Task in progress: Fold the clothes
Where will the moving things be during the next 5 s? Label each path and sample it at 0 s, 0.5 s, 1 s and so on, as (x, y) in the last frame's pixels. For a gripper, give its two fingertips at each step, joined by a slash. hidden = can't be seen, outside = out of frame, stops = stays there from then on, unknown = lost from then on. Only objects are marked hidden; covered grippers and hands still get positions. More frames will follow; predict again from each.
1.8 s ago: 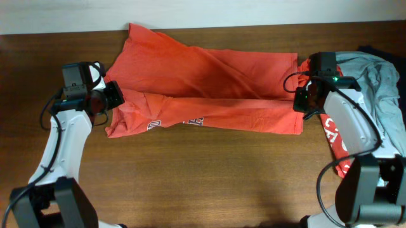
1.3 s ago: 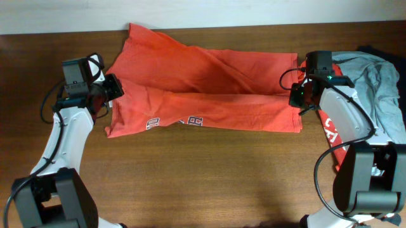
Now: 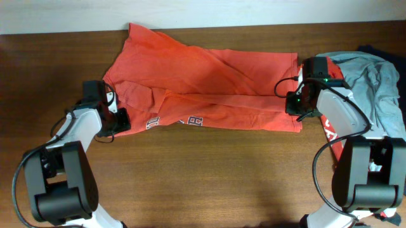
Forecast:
orange-red T-shirt with lettering: (198, 89) (185, 96) (182, 99) (182, 99) (182, 99) (182, 99) (182, 99) (183, 102) (185, 114) (188, 116) (190, 117)
robot's left gripper: (116, 126)/(126, 123) (104, 144)/(104, 144) (101, 146)/(101, 146) (101, 146)/(101, 146) (101, 146)/(101, 146) (101, 146)/(101, 146) (101, 146)/(101, 146) (101, 151)/(102, 151) (98, 167)/(99, 167) (97, 167)/(97, 167) (82, 111)/(99, 106)
robot's right gripper: (292, 109)/(299, 110) (292, 112)/(299, 113) (279, 116)/(284, 116) (276, 115)/(286, 115) (279, 111)/(279, 111) (278, 96)/(284, 96) (278, 112)/(281, 112) (276, 124)/(279, 124) (288, 146)/(291, 146) (294, 144)/(295, 144) (296, 112)/(314, 112)

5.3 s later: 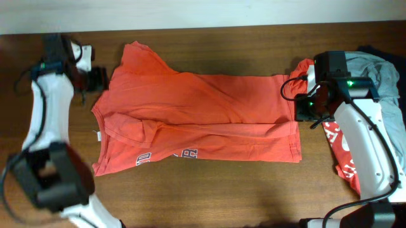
robot's left gripper: (89, 84)/(108, 81) (107, 78)/(122, 79) (108, 71)/(122, 73) (127, 76)/(127, 76) (117, 79)/(117, 79) (109, 88)/(109, 88) (105, 89)/(105, 89) (105, 89)/(105, 89) (105, 89)/(105, 89) (105, 91)/(105, 91) (101, 84)/(101, 84)
robot's right gripper: (296, 113)/(313, 113) (296, 113)/(313, 114) (295, 113)/(312, 114) (297, 101)/(309, 101) (278, 82)/(292, 81) (274, 77)/(287, 76) (273, 76)/(286, 76) (273, 68)/(285, 67) (268, 73)/(281, 72) (274, 74)/(274, 74) (282, 73)/(283, 73)

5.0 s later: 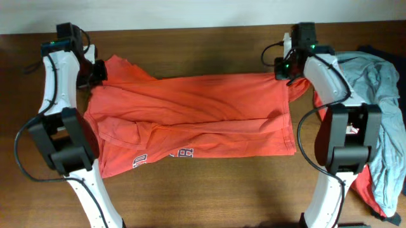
orange-red T-shirt with lettering: (185, 116) (185, 122) (186, 129) (186, 135) stops
robot's left gripper: (101, 84)/(101, 84) (95, 91)/(95, 91) (95, 109)/(96, 109) (95, 116)/(95, 116) (97, 127)/(98, 127) (98, 130)/(98, 130) (93, 132)/(101, 129) (93, 127)/(103, 124) (96, 103)/(109, 98) (101, 97)/(114, 93) (104, 104)/(116, 100)
robot's right gripper: (282, 73)/(283, 73) (292, 86)/(293, 86) (298, 103)/(298, 103) (300, 113)/(301, 113) (301, 117)/(302, 117) (301, 121)/(302, 121) (299, 122)/(307, 122) (297, 122)/(307, 121) stops

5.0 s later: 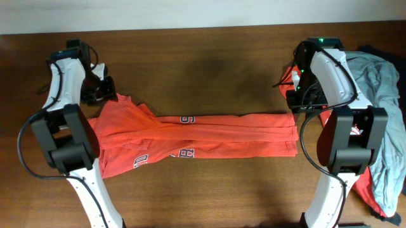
robot's left gripper: (104, 104)/(116, 100) (112, 105)/(112, 105) (121, 97)/(121, 97) (116, 96)/(116, 96) (136, 109)/(136, 109) (139, 116)/(139, 116) (134, 134)/(134, 134) (134, 143)/(134, 143) (138, 144)/(139, 144) (139, 136)/(139, 136) (135, 110)/(139, 109)

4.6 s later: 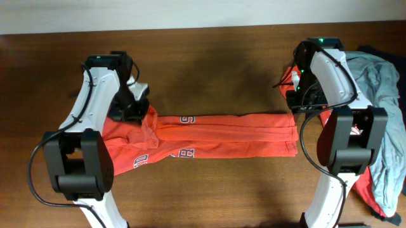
robot's left gripper: (140, 123)/(140, 123) (135, 111)/(144, 110) (135, 110)/(145, 109) (134, 109)/(144, 109) (134, 110)/(145, 110) (140, 119)/(140, 119) (152, 136)/(155, 136) (160, 142)/(168, 143) (130, 119)/(140, 119) (118, 119)/(128, 118) (117, 121)/(127, 120)
robot's right gripper: (296, 121)/(306, 120) (296, 121)/(306, 120) (296, 121)/(306, 120) (296, 121)/(306, 120) (296, 121)/(306, 120) (296, 121)/(306, 120) (296, 121)/(306, 120) (296, 121)/(306, 120) (294, 129)/(305, 131) (280, 135)/(290, 138) (287, 133)/(288, 133)

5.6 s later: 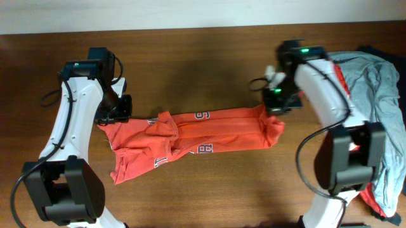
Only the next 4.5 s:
orange-red T-shirt with lettering: (187, 138) (180, 139) (174, 141) (174, 141) (174, 141) (174, 140) (174, 140) (175, 140) stops
robot's left gripper: (116, 122)/(126, 121) (116, 122)/(126, 121) (116, 122)/(126, 121) (116, 122)/(126, 121) (114, 122)/(128, 121) (114, 123)/(128, 122) (114, 124)/(129, 123) (107, 127)/(130, 124) (107, 150)/(128, 144) (130, 146)/(132, 145)
robot's right gripper: (270, 115)/(271, 115) (220, 121)/(221, 121) (212, 126)/(213, 125) (197, 133)/(203, 129) (213, 126)/(221, 122) (209, 123)/(219, 118) (201, 120)/(212, 114) (218, 100)/(235, 92) (245, 94)/(263, 88) (245, 96)/(264, 90)

